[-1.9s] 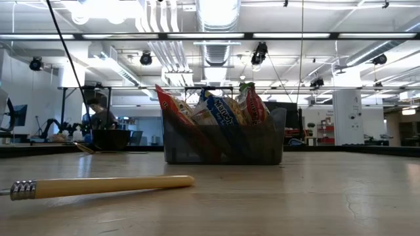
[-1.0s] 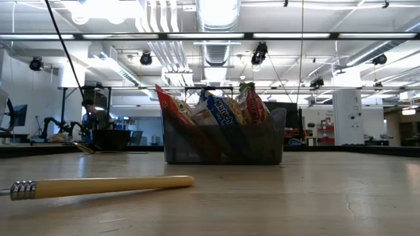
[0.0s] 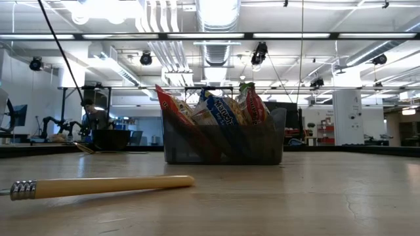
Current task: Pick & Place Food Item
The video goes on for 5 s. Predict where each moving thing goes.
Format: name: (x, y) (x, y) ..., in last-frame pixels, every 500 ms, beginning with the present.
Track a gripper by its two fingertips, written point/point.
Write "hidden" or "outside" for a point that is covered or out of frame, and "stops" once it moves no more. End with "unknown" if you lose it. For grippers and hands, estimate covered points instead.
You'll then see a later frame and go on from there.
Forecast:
small dark green box: hidden hidden hidden hidden hidden hidden hidden (198, 4) (191, 12) (188, 18) (187, 16)
robot's left gripper: outside outside outside outside outside outside outside outside (178, 16)/outside (181, 26)/outside (187, 16)/outside
robot's right gripper: outside outside outside outside outside outside outside outside outside/(195, 12) outside/(195, 13) outside/(190, 7)

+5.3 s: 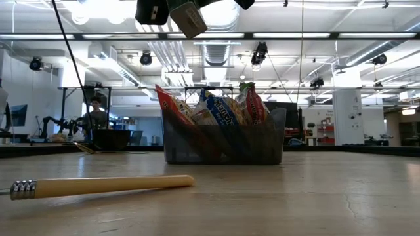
small dark green box: (186, 14) (187, 14) (189, 14) (193, 13) (157, 8) (131, 5) hidden hidden hidden hidden hidden
robot's left gripper: (185, 12)/outside (171, 16)/outside (174, 17)/outside (177, 6)/outside outside outside outside outside outside outside outside
robot's right gripper: outside/(189, 5) outside/(191, 13) outside/(190, 6) outside/(191, 3) outside outside outside outside stops

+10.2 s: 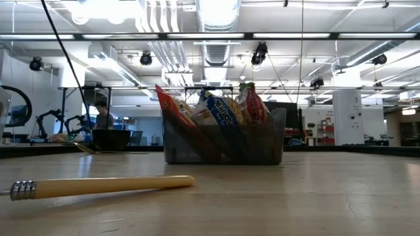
robot's left gripper: outside (61, 24)/(65, 6) (117, 79)/(120, 76) (113, 110)/(116, 108) (125, 126)/(127, 127) (120, 138)/(119, 140) (117, 149)/(115, 153) (116, 150)/(114, 154) (113, 150)/(110, 152) (113, 150)/(112, 151) (117, 143)/(118, 144)

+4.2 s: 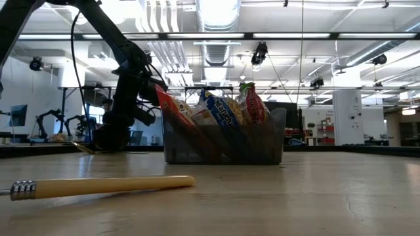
gold metal spoon: (105, 151) (105, 151) (104, 151) (104, 151) (101, 151) (100, 151) (100, 151) (98, 151) (91, 151) (94, 146) (107, 126)
robot's left gripper: (114, 150)/(113, 151) (113, 149)/(112, 150) (134, 138)/(139, 138) (132, 152)/(141, 154) (138, 151)/(146, 147) (123, 132)/(123, 131) (101, 144)/(98, 146) (101, 150)/(96, 153) (95, 155)/(94, 155) (98, 148)/(98, 148) (113, 126)/(113, 126)

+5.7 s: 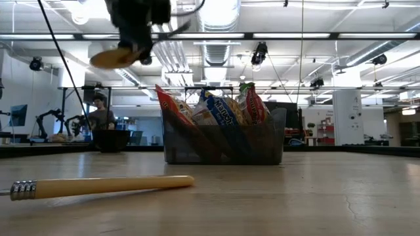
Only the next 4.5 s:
robot's left gripper: (148, 51)/(148, 51) outside outside outside outside outside outside outside outside outside

